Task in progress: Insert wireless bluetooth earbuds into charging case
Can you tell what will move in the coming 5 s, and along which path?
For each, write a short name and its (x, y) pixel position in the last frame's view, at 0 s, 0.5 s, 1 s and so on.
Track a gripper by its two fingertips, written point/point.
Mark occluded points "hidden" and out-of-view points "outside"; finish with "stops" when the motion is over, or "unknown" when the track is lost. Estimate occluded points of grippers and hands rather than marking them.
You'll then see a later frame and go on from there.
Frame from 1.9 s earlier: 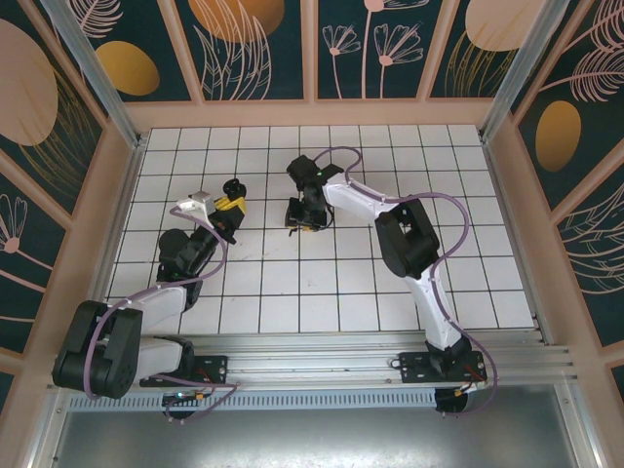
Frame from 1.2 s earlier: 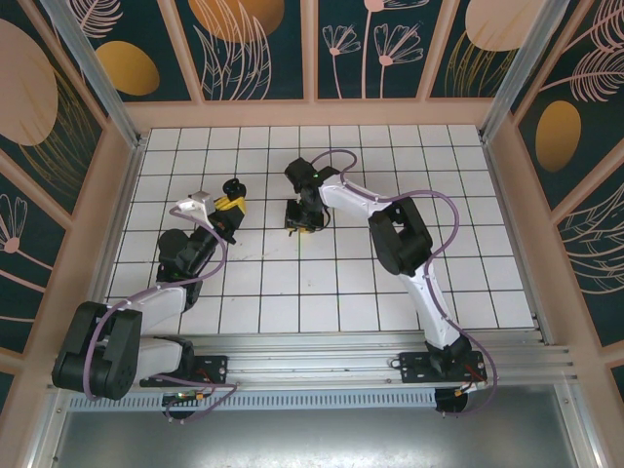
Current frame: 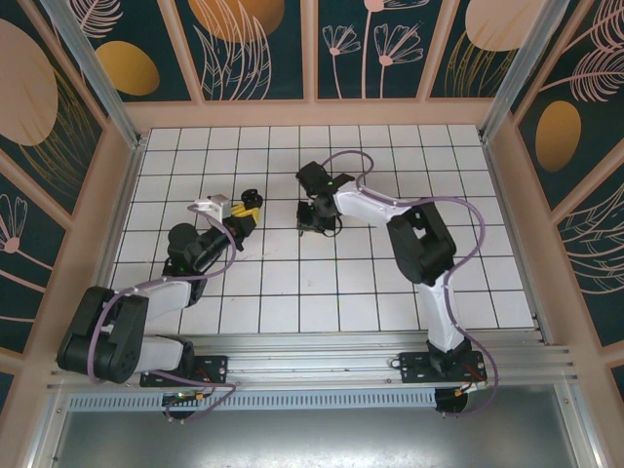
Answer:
black round charging case: (252, 200) (296, 203) (315, 207) (319, 208) (318, 206) stops
robot's left gripper: (252, 206)/(255, 207) (295, 208)/(297, 210) (314, 211)/(315, 214) (318, 215)/(319, 218) (319, 212)/(319, 215) stops
robot's right gripper: (302, 229)/(308, 230) (333, 221)/(339, 221) (337, 206)/(343, 204) (324, 199)/(328, 196) (318, 201)/(322, 198) (316, 197)/(320, 194) (317, 196)/(321, 193) (317, 199)/(321, 196) stops

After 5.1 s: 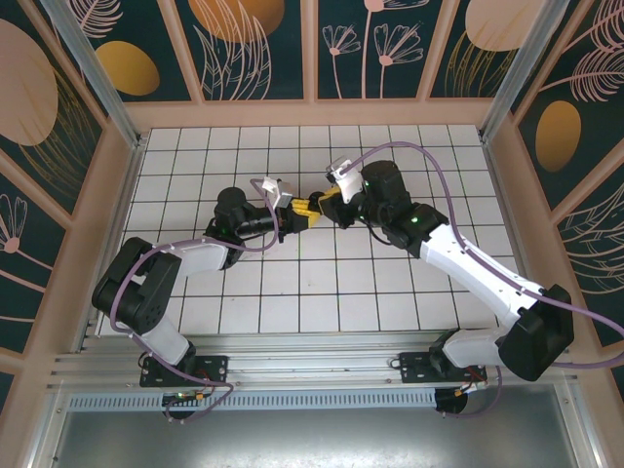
robot's right gripper: (320, 202)/(324, 198) (319, 205)/(324, 200) (318, 209)/(326, 200) (310, 206)/(324, 192) (323, 186)/(335, 179) (327, 192)/(334, 190) (322, 192)/(327, 192) (322, 197)/(326, 197) (319, 202)/(322, 202) (315, 203)/(318, 203) (312, 202)/(316, 202)

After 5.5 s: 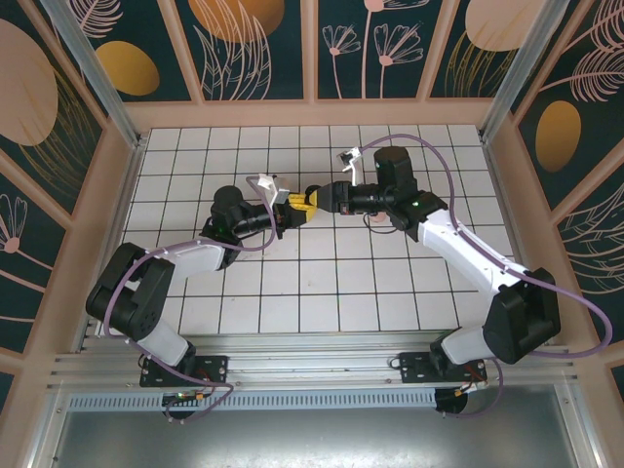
black round charging case: (315, 196) (315, 196) (315, 196) (315, 196) (315, 197) (317, 204) (318, 205) (317, 205) (330, 182) (343, 195) (357, 208)
robot's left gripper: (314, 202)/(316, 205) (314, 201)/(316, 205) (314, 201)/(316, 205) (314, 202)/(316, 205) (314, 202)/(316, 206) (316, 209)/(317, 213) (317, 208)/(318, 212) (316, 206)/(317, 210) (328, 188)/(330, 189) (349, 204)/(352, 203) (356, 211)/(359, 210)
robot's right gripper: (310, 201)/(316, 200) (314, 199)/(319, 198) (316, 199)/(318, 199) (312, 198)/(314, 198) (310, 197)/(315, 196) (327, 182)/(335, 178) (313, 195)/(319, 192) (319, 198)/(324, 194) (369, 185)/(380, 189) (381, 205)/(392, 211) (385, 212)/(395, 218)

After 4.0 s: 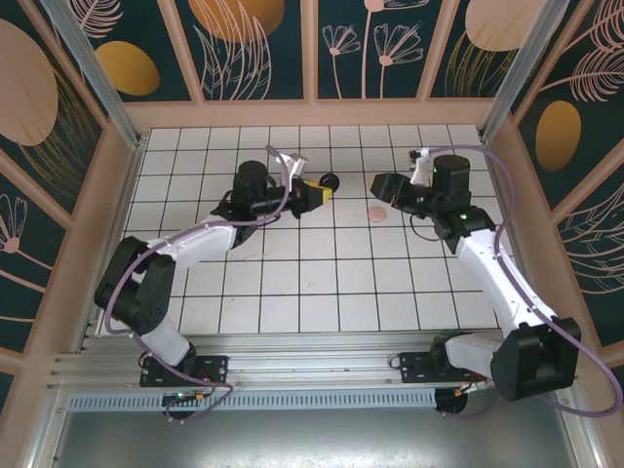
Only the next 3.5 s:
black round charging case: (330, 182) (343, 195) (357, 208) (353, 212) stops
robot's left gripper: (327, 188)/(330, 189) (349, 204)/(352, 203) (356, 211)/(359, 210) (356, 215)/(360, 214) (347, 218)/(358, 215) (304, 184)/(338, 183) (165, 224)/(201, 213) (160, 231)/(194, 220)
robot's right gripper: (368, 185)/(379, 188) (381, 205)/(391, 211) (385, 212)/(395, 218) (386, 213)/(396, 219) (386, 212)/(396, 218) (396, 205)/(414, 213) (423, 213)/(454, 219) (417, 216)/(450, 216)

